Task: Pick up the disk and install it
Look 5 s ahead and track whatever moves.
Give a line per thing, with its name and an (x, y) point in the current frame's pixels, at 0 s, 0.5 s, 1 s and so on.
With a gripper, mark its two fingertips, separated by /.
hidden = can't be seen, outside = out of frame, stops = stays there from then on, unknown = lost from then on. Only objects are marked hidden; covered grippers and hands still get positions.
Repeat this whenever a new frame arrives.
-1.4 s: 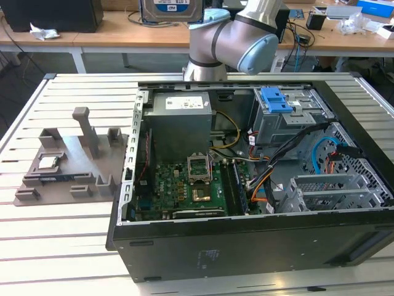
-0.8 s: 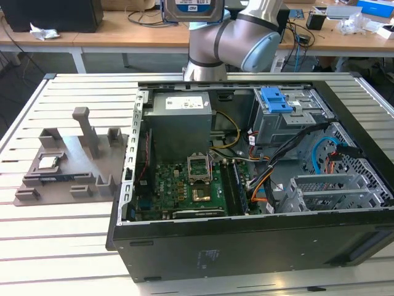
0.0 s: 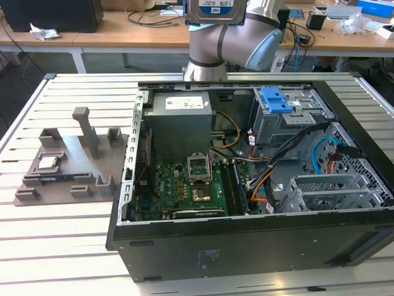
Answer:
hard disk in blue caddy: (215, 11) (217, 13) (220, 15) (222, 17) (225, 19) (227, 21) (231, 22) (233, 22) (239, 23) (244, 24) (247, 26)

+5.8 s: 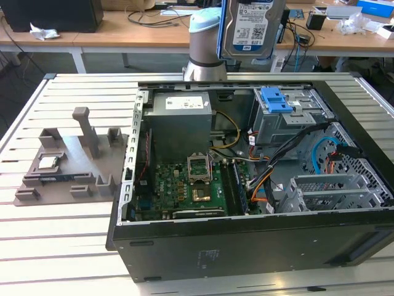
hard disk in blue caddy: (252, 27) (254, 28) (256, 29) (258, 31) (259, 32) (260, 33) (261, 35) (262, 36) (263, 37) (264, 38) (266, 41)
black two-finger gripper: (244, 3)/(243, 0) (246, 6)/(245, 1) (248, 10)/(246, 3) (249, 13)/(248, 4) (251, 17)/(249, 6) (252, 19)/(250, 7) (252, 21)/(250, 9) (253, 22)/(251, 11) (254, 25)/(252, 13) (255, 26)/(253, 14) (256, 30)/(254, 18)

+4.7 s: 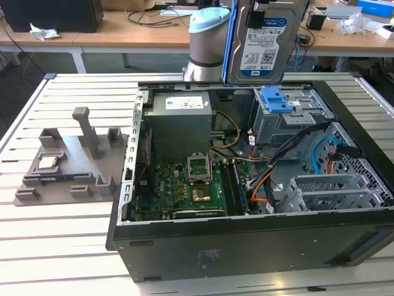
hard disk in blue caddy: (265, 39) (267, 43) (269, 47) (271, 50) (273, 54) (276, 59) (278, 63) (280, 67) (282, 70) (284, 74) (287, 79)
black two-finger gripper: (255, 27)/(253, 15) (257, 32)/(255, 19) (259, 37)/(256, 24) (260, 42)/(258, 28) (262, 46)/(260, 33) (265, 52)/(262, 38) (266, 56)/(264, 42) (268, 60)/(265, 46) (270, 64)/(267, 49) (272, 68)/(268, 53) (274, 73)/(271, 58)

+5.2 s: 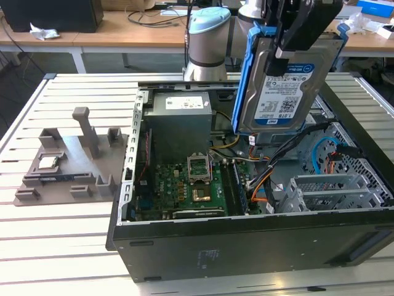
hard disk in blue caddy: (288, 80) (291, 86) (294, 90) (300, 96) (314, 96) (335, 96) (352, 98) (360, 100) (363, 101) (364, 103) (366, 108)
black two-finger gripper: (275, 75)/(272, 60) (277, 81)/(274, 65) (281, 86)/(278, 71) (286, 92)/(283, 76) (301, 92)/(296, 76) (327, 92)/(321, 76) (351, 92)/(344, 76) (369, 92)/(361, 76) (375, 93)/(367, 77) (377, 95)/(369, 79) (379, 101)/(371, 84)

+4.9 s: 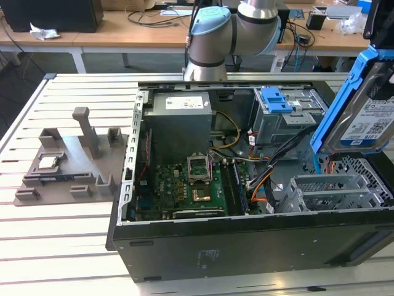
hard disk in blue caddy: (365, 106) (368, 115) (369, 123) (366, 127) (364, 132) (362, 136) (360, 137) (359, 139) (358, 141) (357, 143) (355, 146)
black two-finger gripper: (378, 99)/(370, 82) (384, 108)/(376, 91) (386, 117)/(377, 99) (380, 123)/(372, 105) (375, 129)/(367, 112) (371, 133)/(364, 116) (369, 135)/(362, 117) (367, 136)/(360, 119) (365, 138)/(358, 121) (363, 140)/(356, 123) (361, 143)/(354, 125)

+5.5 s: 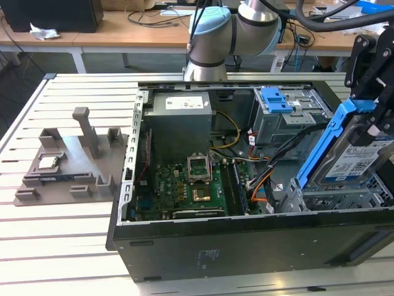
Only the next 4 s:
hard disk in blue caddy: (354, 148) (351, 153) (347, 157) (344, 162) (337, 172) (330, 182) (323, 192) (317, 200) (317, 200)
black two-finger gripper: (359, 145)/(352, 128) (356, 149)/(349, 132) (353, 154)/(346, 137) (350, 158)/(343, 141) (354, 169)/(341, 146) (359, 180)/(339, 150) (364, 191)/(338, 154) (368, 200)/(337, 158) (371, 199)/(339, 156)

